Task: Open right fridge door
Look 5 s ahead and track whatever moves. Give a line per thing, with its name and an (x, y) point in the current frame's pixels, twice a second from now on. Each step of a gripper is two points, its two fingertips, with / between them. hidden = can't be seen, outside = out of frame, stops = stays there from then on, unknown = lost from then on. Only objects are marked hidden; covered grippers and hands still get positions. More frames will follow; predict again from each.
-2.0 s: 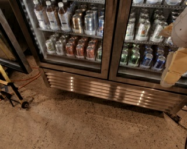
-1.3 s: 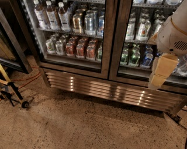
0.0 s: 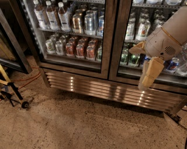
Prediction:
robot gripper: (129, 51)/(141, 89) (127, 50)/(138, 87) (123, 49)/(135, 87) (118, 49)/(132, 87) (116, 52)/(137, 87) (112, 50)/(132, 85) (116, 49)/(132, 86) (120, 48)/(132, 86) (121, 46)/(132, 87) (121, 44)/(132, 87) (120, 44)/(133, 87)

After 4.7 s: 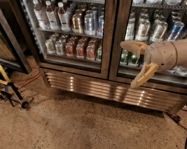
steel-framed glass fridge door: (151, 45) (151, 45) (151, 45) (157, 49) (156, 51) (152, 53) (153, 55) (153, 56) (153, 56) (154, 59) (155, 60)
robot gripper: (121, 44)/(132, 87) (119, 44)/(133, 87) (122, 43)/(131, 87) (123, 42)/(130, 86) (124, 42)/(129, 86) (124, 41)/(130, 86) (125, 40)/(130, 85) (127, 39)/(132, 84) (133, 37)/(135, 82) (137, 36)/(139, 81) (143, 35)/(143, 79)

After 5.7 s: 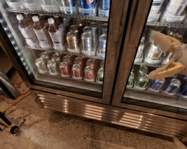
steel-framed glass fridge door: (155, 60) (155, 60) (155, 60) (159, 65) (164, 70) (164, 70) (164, 70) (162, 68) (154, 63) (146, 58) (144, 53)
robot gripper: (151, 35)/(149, 77) (151, 32)/(147, 74) (150, 29)/(146, 71) (153, 26)/(144, 67) (155, 23)/(142, 63) (155, 23)/(140, 59) (155, 23)/(139, 50) (152, 25)/(138, 42) (146, 31)/(137, 42) (139, 37)/(136, 42) (138, 39)/(137, 42)

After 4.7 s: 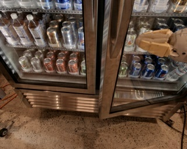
steel-framed glass fridge door: (144, 56) (144, 53) (144, 54) (144, 54) (144, 54) (148, 56) (152, 58) (155, 57) (155, 57) (163, 62) (167, 74)
robot gripper: (137, 39)/(136, 42) (137, 40)/(136, 43) (135, 43)/(134, 45) (133, 52)/(133, 54) (133, 53)/(132, 55) (133, 67)/(132, 69) (133, 81)/(132, 83) (132, 80)/(132, 82) (133, 79)/(132, 81) (132, 95)/(132, 97) (132, 100)/(131, 102)

